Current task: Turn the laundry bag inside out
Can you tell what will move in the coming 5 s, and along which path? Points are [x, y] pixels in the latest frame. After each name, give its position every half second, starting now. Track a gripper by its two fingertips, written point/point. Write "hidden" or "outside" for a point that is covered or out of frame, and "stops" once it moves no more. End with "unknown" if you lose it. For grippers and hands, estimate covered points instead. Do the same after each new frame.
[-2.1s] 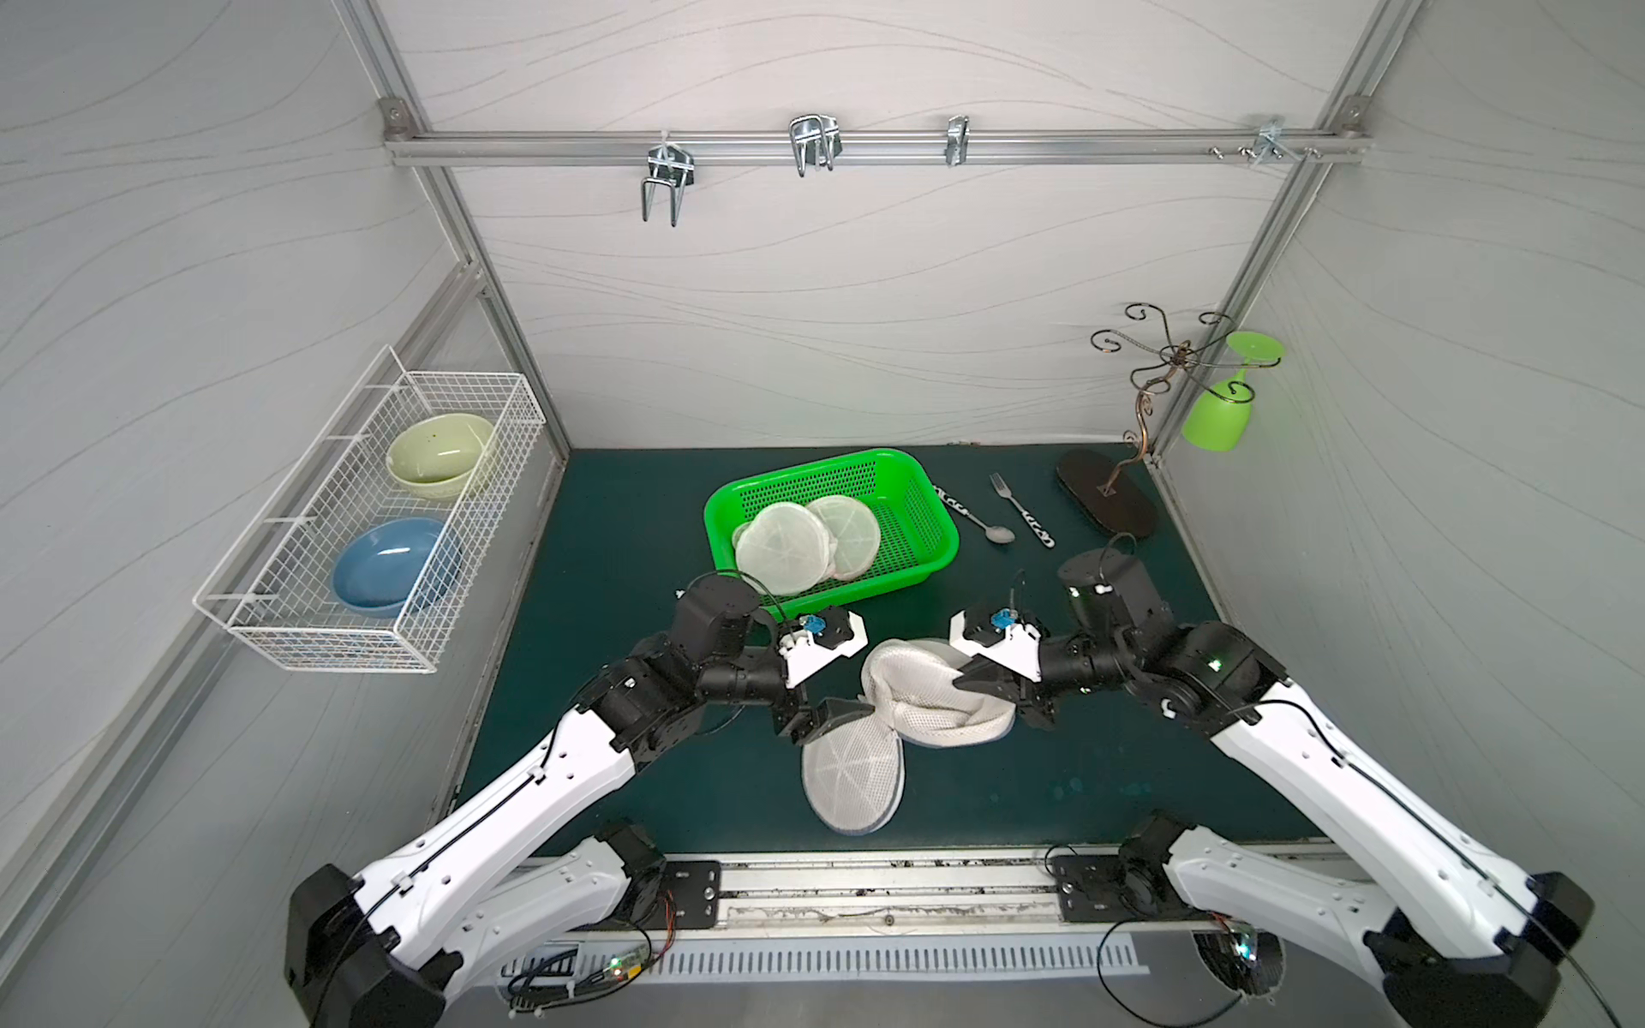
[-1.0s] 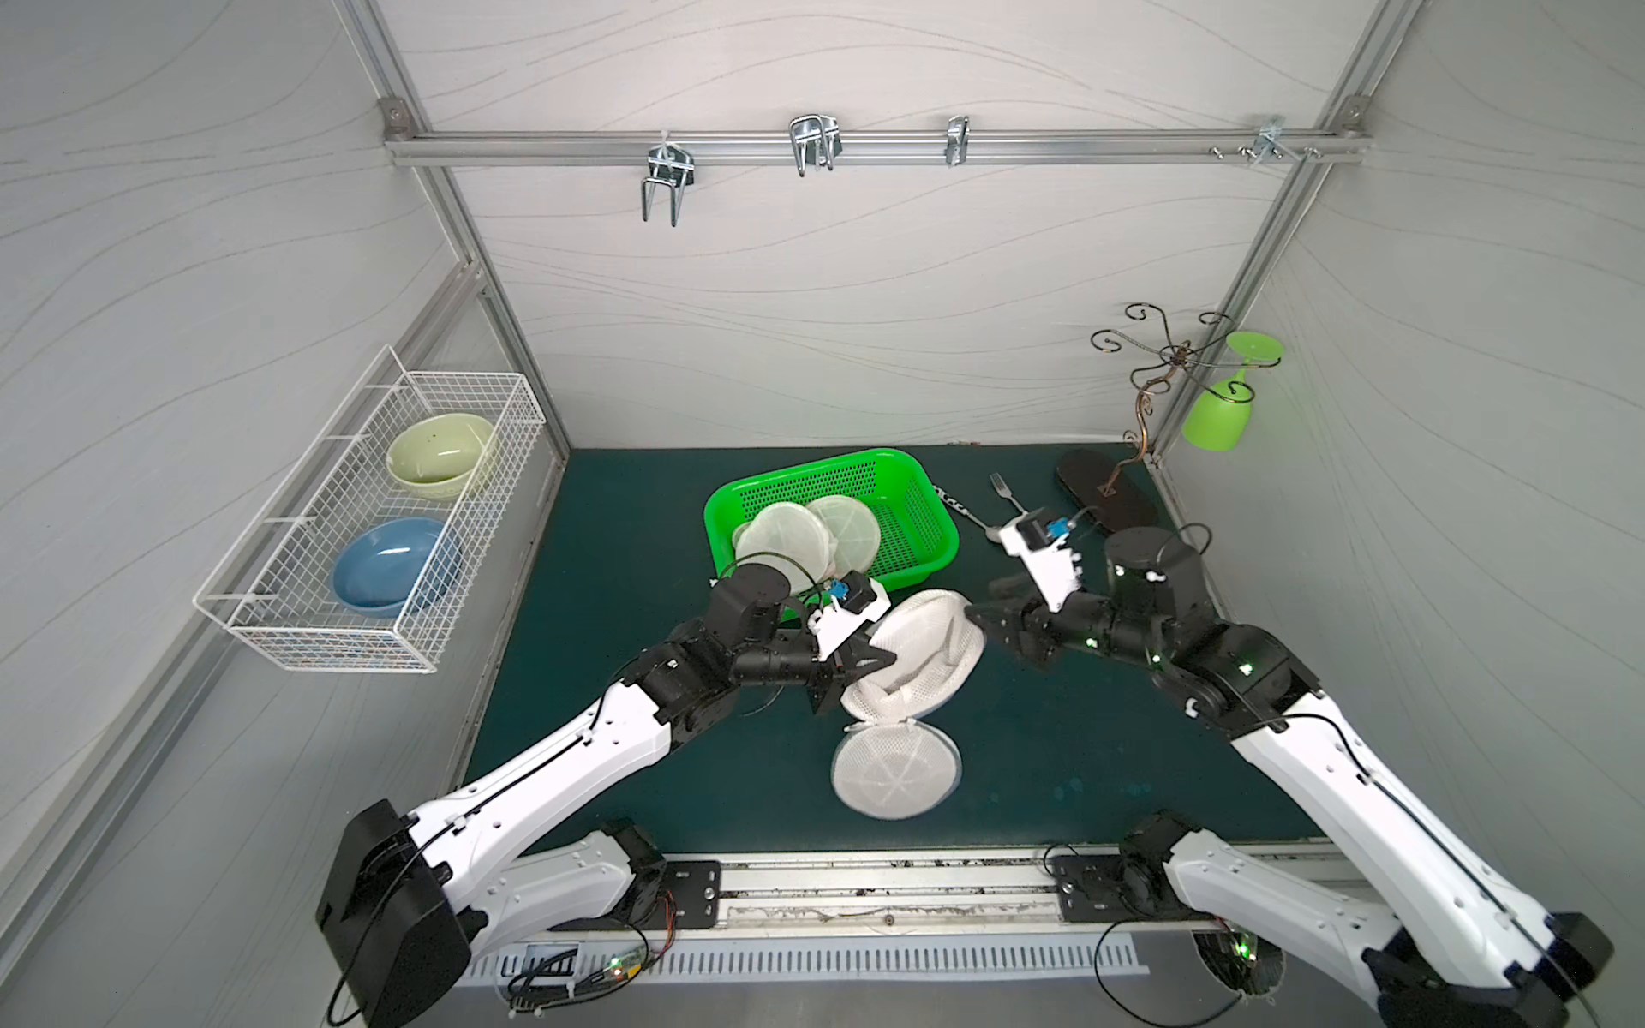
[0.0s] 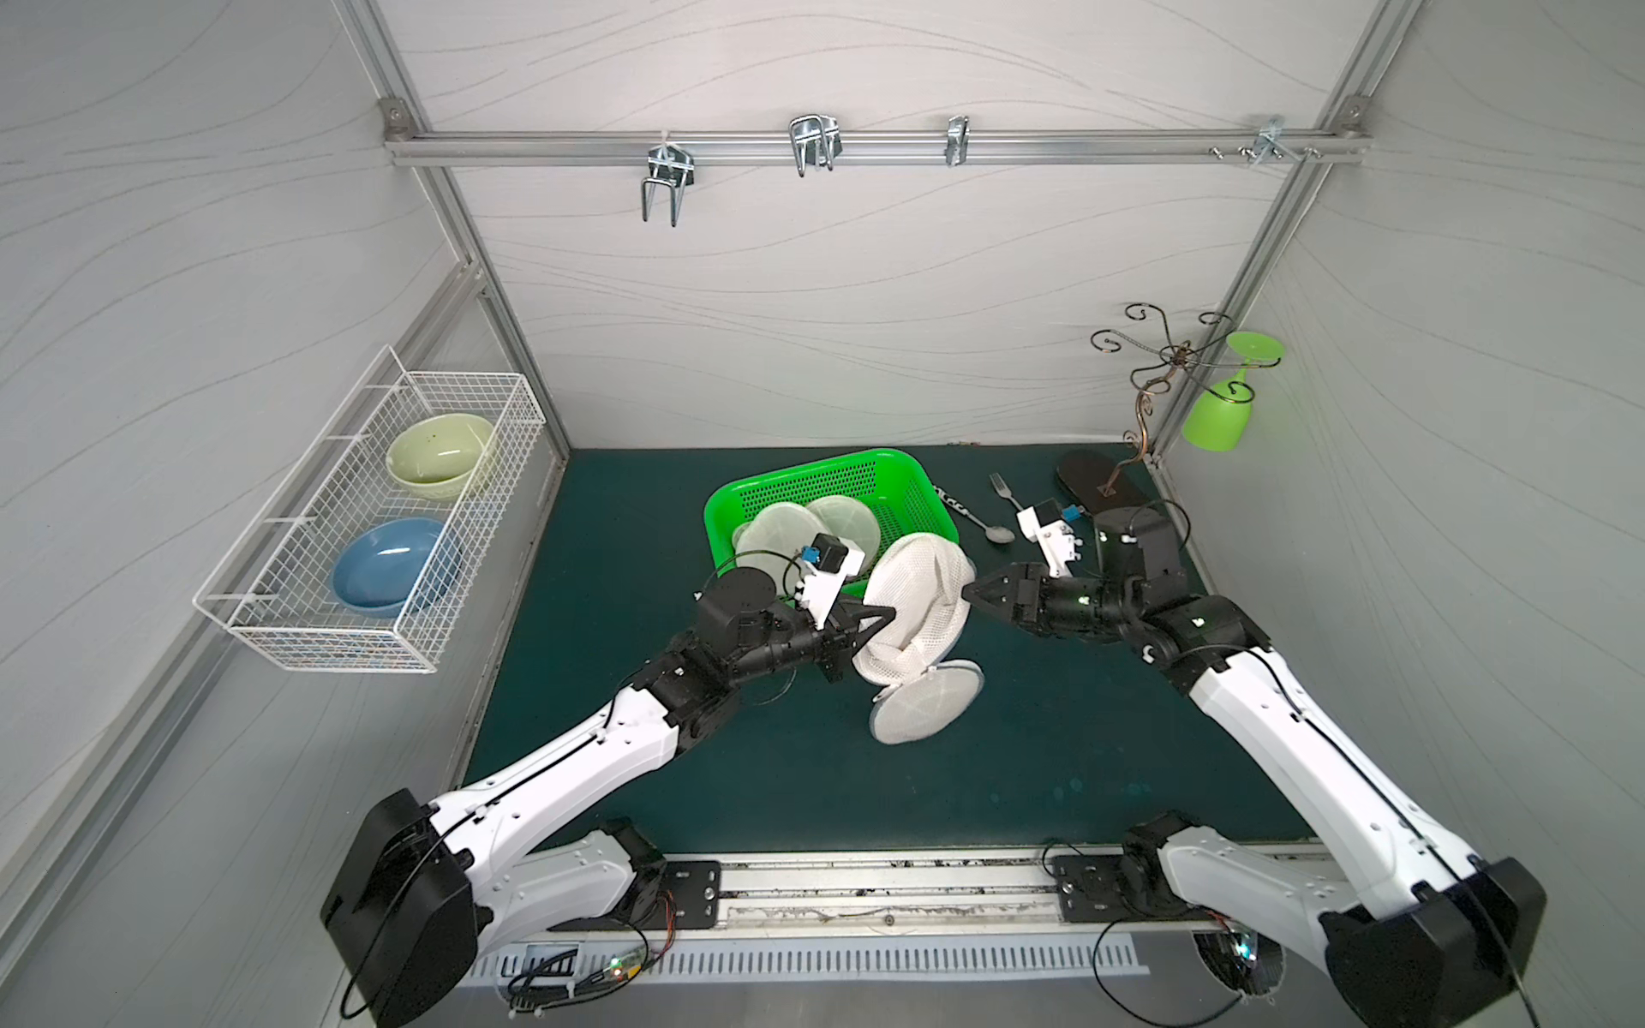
white mesh laundry bag: [915, 635] [927, 617] [915, 624] [889, 571] [884, 558] [879, 546] [881, 547] [874, 540] [883, 535] [862, 533] [852, 543]
left gripper: [894, 612]/[894, 617] [905, 604]/[905, 609] [913, 599]/[914, 604] [879, 560]/[881, 565] [864, 534]/[867, 539] [856, 518]/[859, 523] [856, 509]/[859, 515] [854, 499]/[856, 504] [860, 496]/[863, 501] [849, 492]/[852, 497] [844, 502]/[846, 507]
right gripper: [964, 586]/[961, 596] [982, 578]/[982, 586] [975, 600]/[975, 610] [991, 594]/[991, 602] [956, 586]/[934, 618] [930, 562]/[926, 571] [935, 563]/[933, 568] [928, 582]/[926, 587] [925, 557]/[923, 565] [901, 559]/[899, 567] [949, 568]/[947, 574]

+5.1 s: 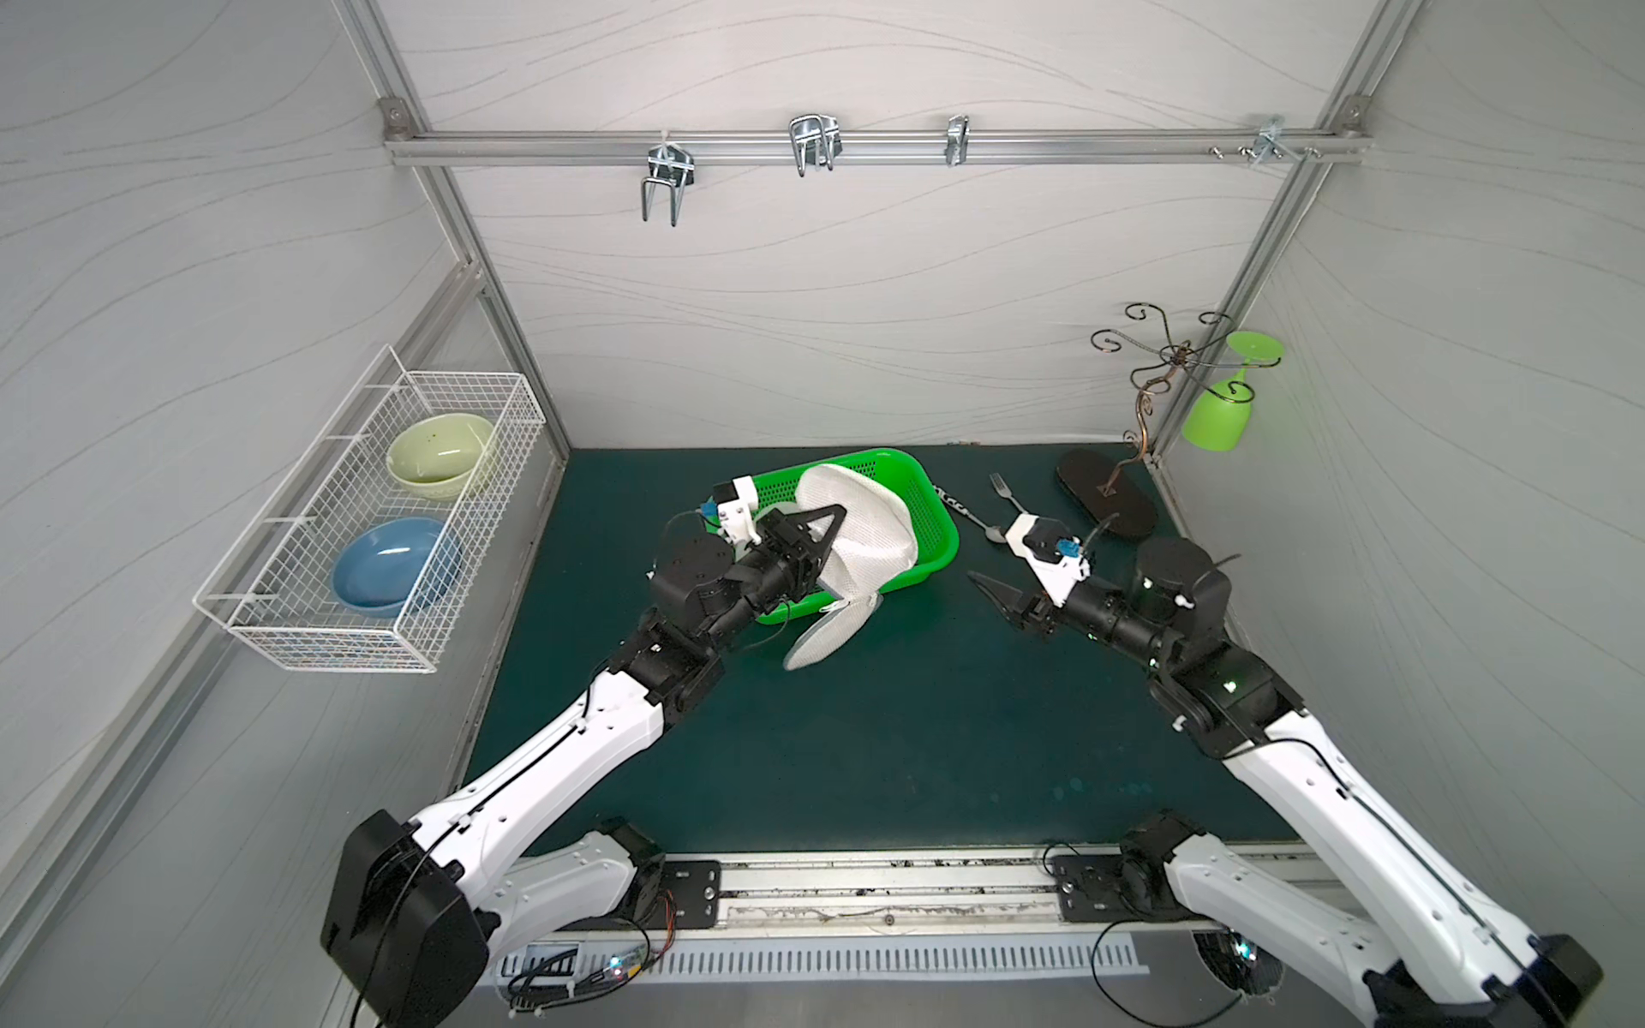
white mesh laundry bag: [851, 547] [863, 562] [864, 545] [918, 559] [930, 652] [912, 651] [884, 618] [876, 590] [886, 594] [893, 613] [872, 585]
left gripper: [843, 506]/[846, 511] [852, 513]/[855, 518] [831, 511]/[833, 518] [809, 531]/[814, 550] [845, 585]/[857, 631] [853, 616]/[857, 632] [839, 594]/[842, 601] [838, 571]/[840, 579] [836, 567]/[838, 575] [817, 567]/[819, 575] [824, 553]/[827, 561]
right gripper: [969, 571]/[966, 576] [914, 561]/[910, 581] [905, 534]/[904, 550] [970, 520]/[967, 528] [981, 601]/[978, 608] [966, 603]/[964, 610] [963, 626]/[960, 632] [942, 638]/[940, 648] [915, 620]/[913, 636] [940, 634]/[937, 639] [964, 585]/[959, 602]

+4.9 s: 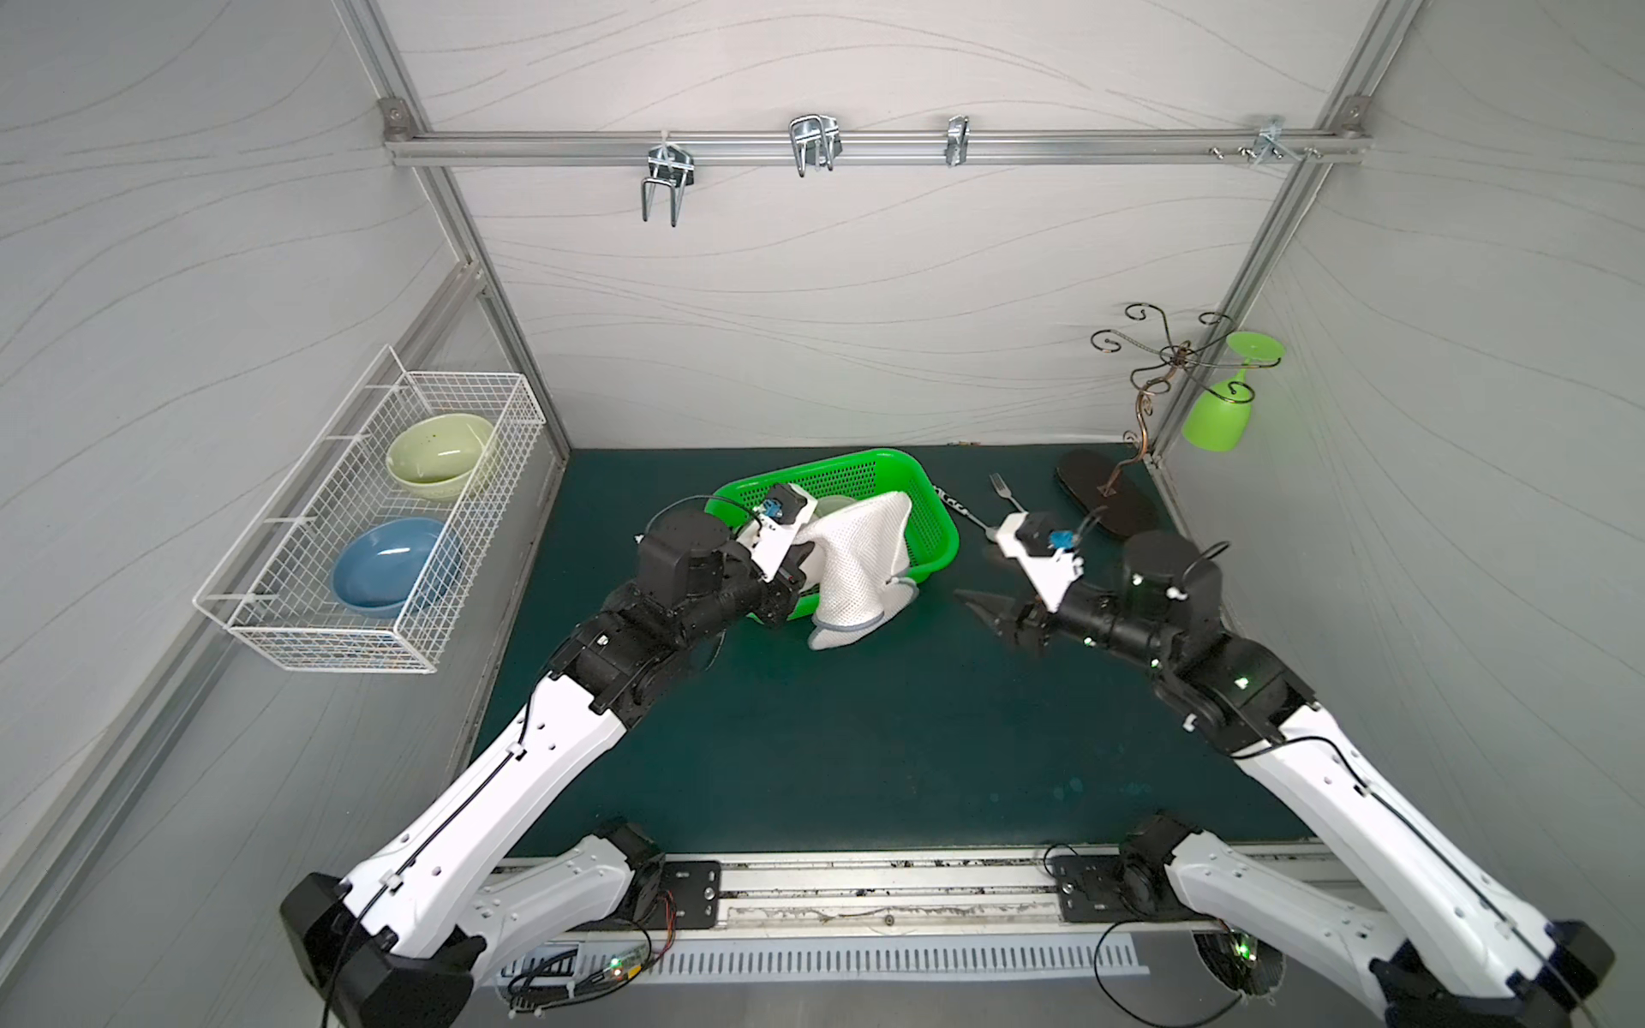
white mesh laundry bag: [859, 565] [925, 666] [919, 646] [946, 622] [947, 594] [920, 604] [912, 599] [890, 587] [864, 573] [891, 582] [910, 589]
left gripper: [815, 542]/[817, 550] [861, 596]/[864, 604] [863, 593]/[866, 601] [857, 555]/[862, 561] [876, 663]/[884, 671] [912, 630]/[918, 637] [920, 612]/[920, 619] [898, 585]/[898, 592] [871, 555]/[871, 560] [895, 547]/[895, 555] [910, 558]/[910, 565]
right gripper: [956, 589]/[954, 596] [995, 573]/[982, 627] [975, 624]/[973, 629] [992, 579]/[992, 585] [993, 561]/[993, 569] [964, 571]/[964, 578] [954, 565]/[954, 573] [976, 570]/[976, 579] [1002, 576]/[1002, 586] [962, 574]/[963, 585] [954, 565]/[956, 578]

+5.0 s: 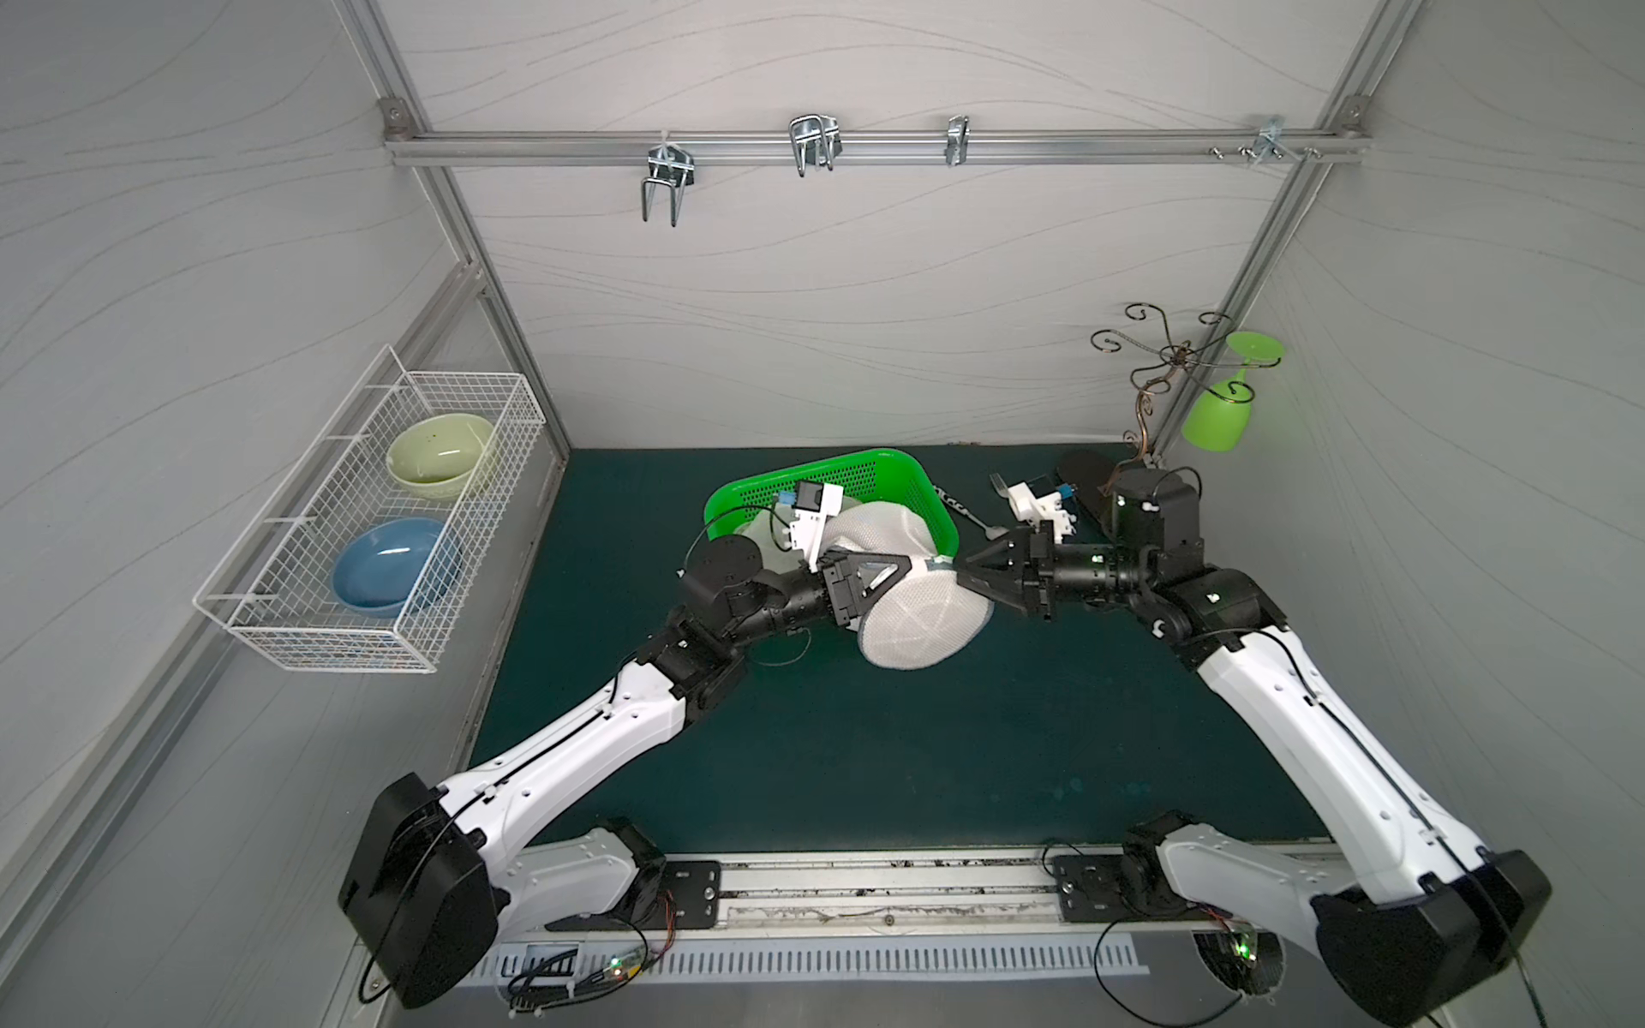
white mesh laundry bag: [910, 589] [916, 587] [918, 583] [919, 583] [916, 583] [964, 598] [1012, 607] [934, 680] [901, 674] [904, 643] [905, 654]
left gripper: [910, 558]/[910, 565] [918, 561]/[918, 569] [923, 564]/[923, 571] [923, 565]/[923, 572] [916, 563]/[916, 571] [894, 590]/[897, 599] [862, 637]/[870, 655] [870, 619]/[899, 662] [877, 621]/[902, 655] stops
right gripper: [954, 565]/[956, 578] [954, 562]/[955, 571] [955, 559]/[955, 567] [968, 560]/[968, 567] [990, 567]/[990, 572] [1005, 556]/[1005, 563] [998, 564]/[998, 572] [955, 614]/[955, 621] [934, 616]/[934, 623] [929, 587]/[929, 594] [912, 589]/[912, 597]

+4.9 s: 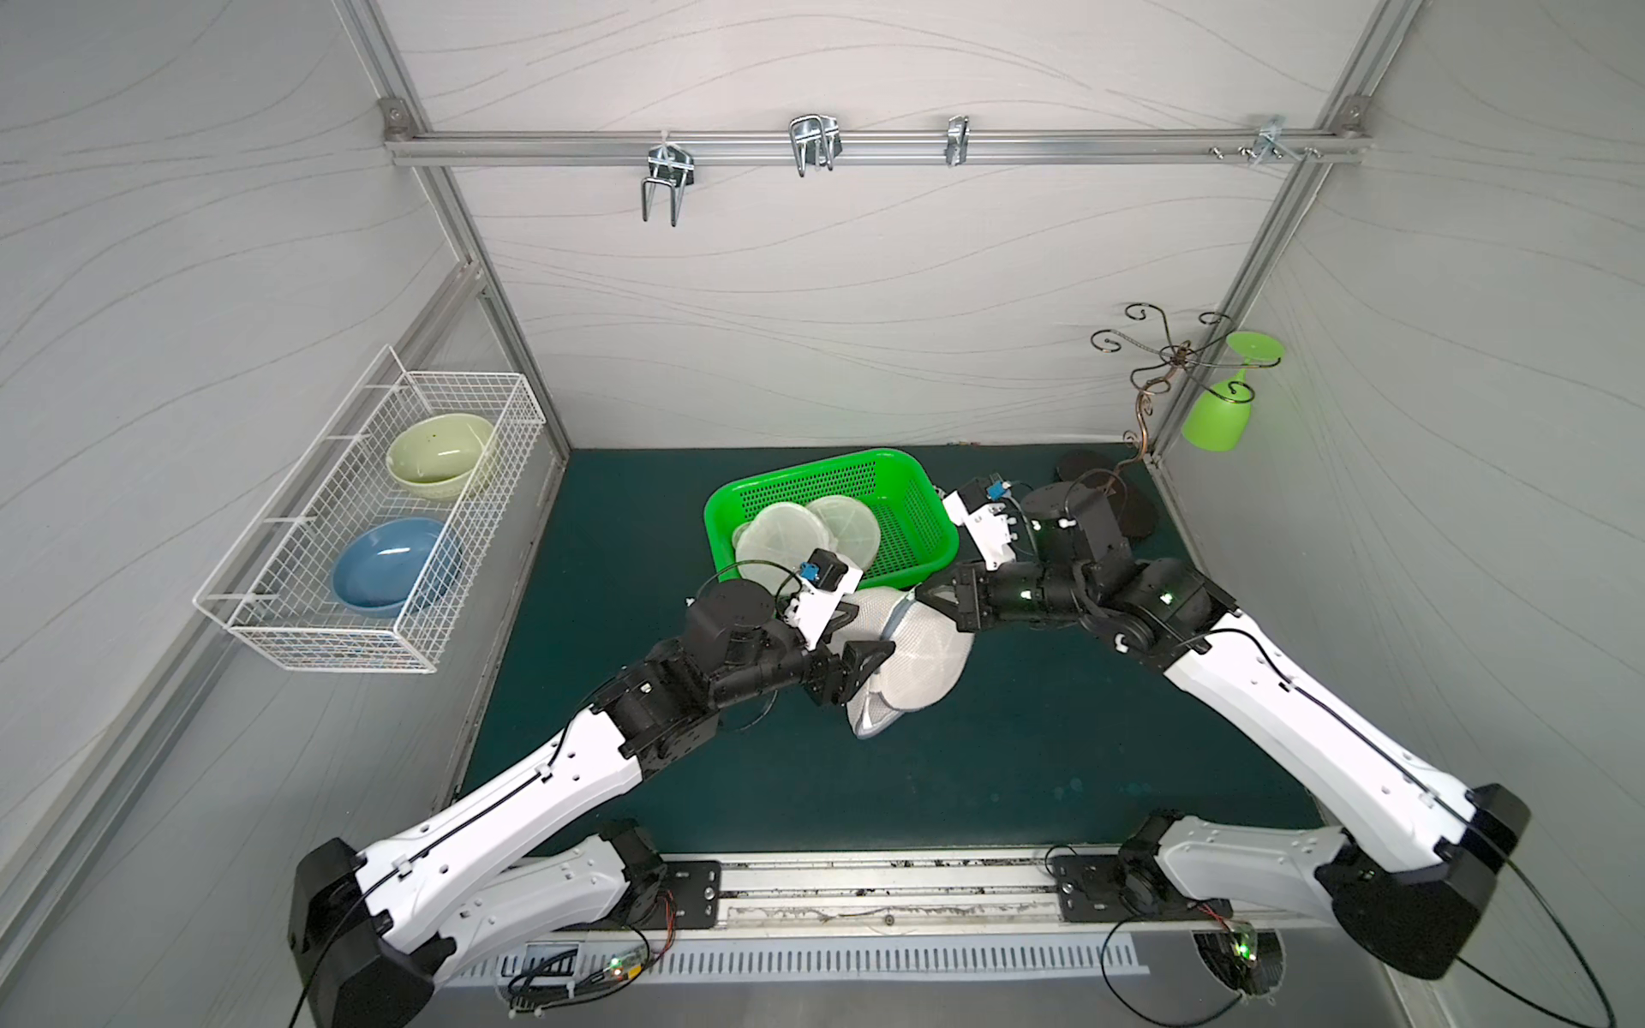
white mesh laundry bag: [902, 655] [915, 648] [887, 637] [912, 604] [907, 630] [901, 656] [909, 649] [912, 628] [915, 607] [995, 615] [918, 657]
left gripper: [864, 609]/[894, 645] [889, 637]/[894, 642] [887, 632]/[889, 640] [889, 627]/[892, 632] [889, 632]/[892, 637] [889, 636]/[892, 641] [890, 638]/[899, 648] [892, 632]/[898, 641] [894, 627]/[897, 635] [872, 617]/[895, 653] [876, 623]/[899, 659]
right gripper: [915, 589]/[915, 596] [900, 591]/[900, 599] [902, 591]/[902, 599] [979, 553]/[979, 560] [949, 579]/[949, 586] [918, 605]/[918, 612] [924, 609]/[924, 616] [958, 595]/[958, 601] [992, 581]/[992, 586] [971, 576]/[971, 584] [929, 621]/[929, 628]

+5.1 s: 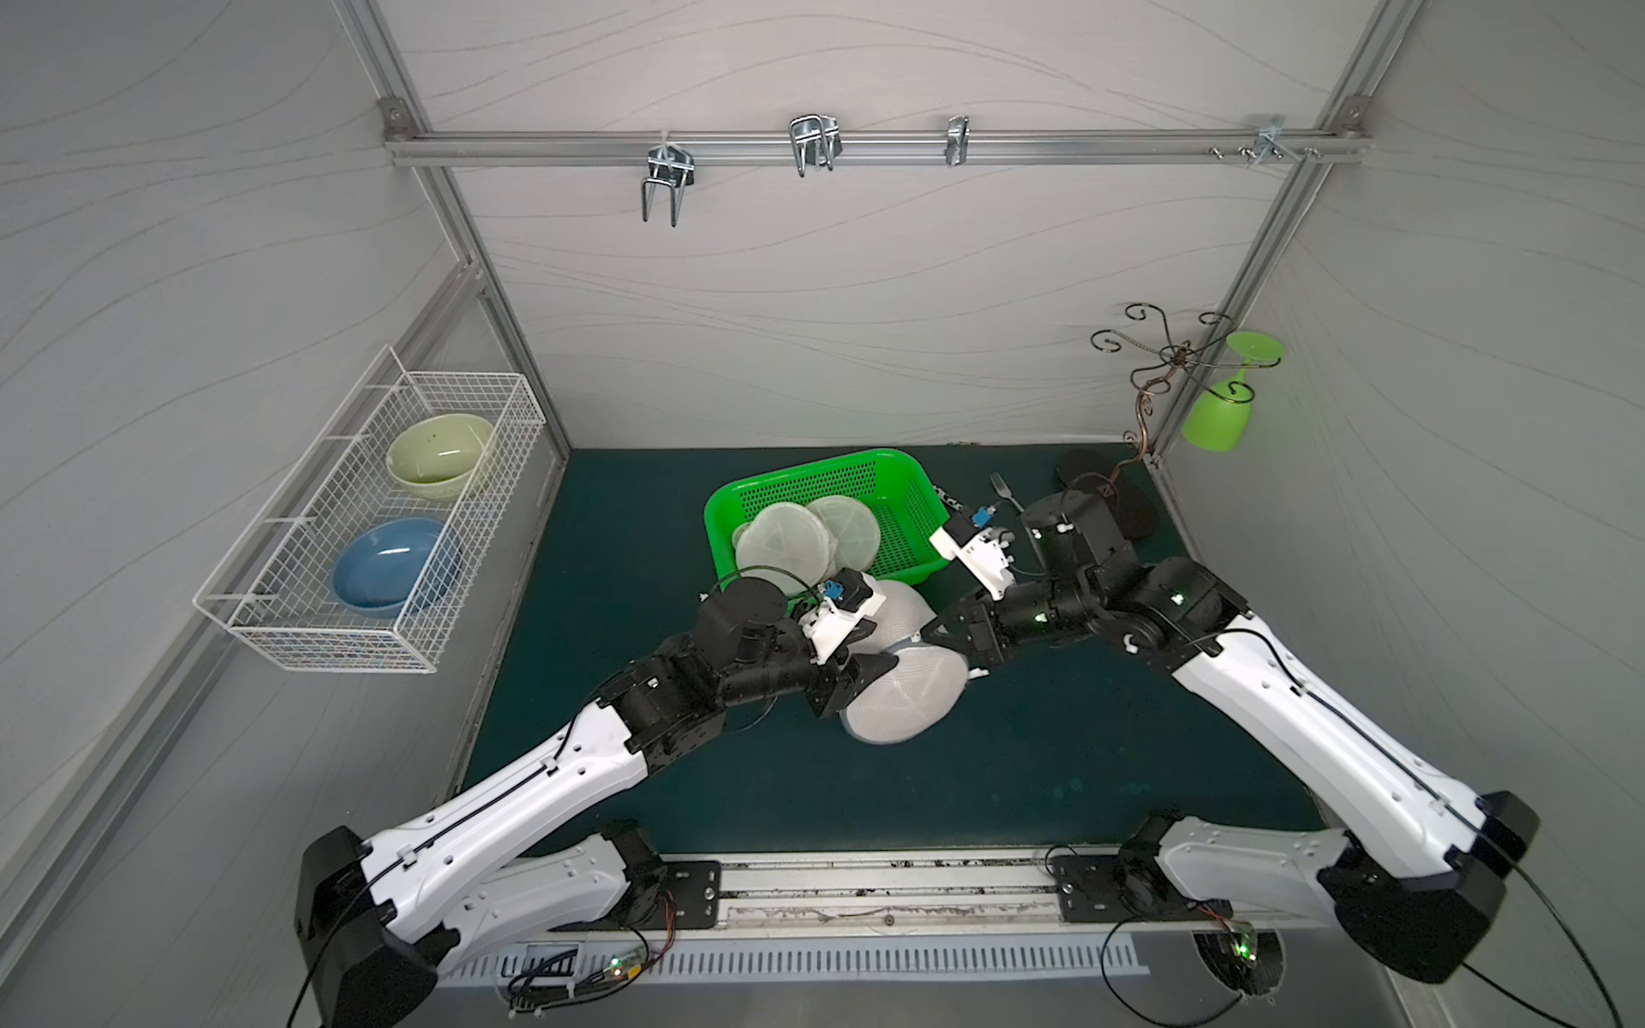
white mesh laundry bag: [902, 666] [939, 682] [923, 688] [898, 646] [900, 639] [905, 646] [893, 639] [875, 620] [903, 604] [921, 594] [1005, 658]
left gripper: [876, 625]/[900, 660] [886, 637]/[900, 660] [897, 650]/[902, 660] [902, 647]/[904, 654] [900, 641]/[903, 649] [901, 640]/[904, 646] [894, 623]/[895, 629] [883, 596]/[883, 603] [891, 574]/[891, 581] [881, 563]/[883, 571] [856, 583]/[859, 594]
right gripper: [920, 630]/[920, 637] [913, 636]/[913, 643] [910, 637]/[910, 645] [939, 609]/[939, 614] [964, 605]/[964, 611] [975, 613]/[976, 622] [976, 626]/[977, 636] [972, 638]/[972, 646] [957, 619]/[957, 629] [969, 605]/[969, 615] [1005, 635]/[1005, 642]

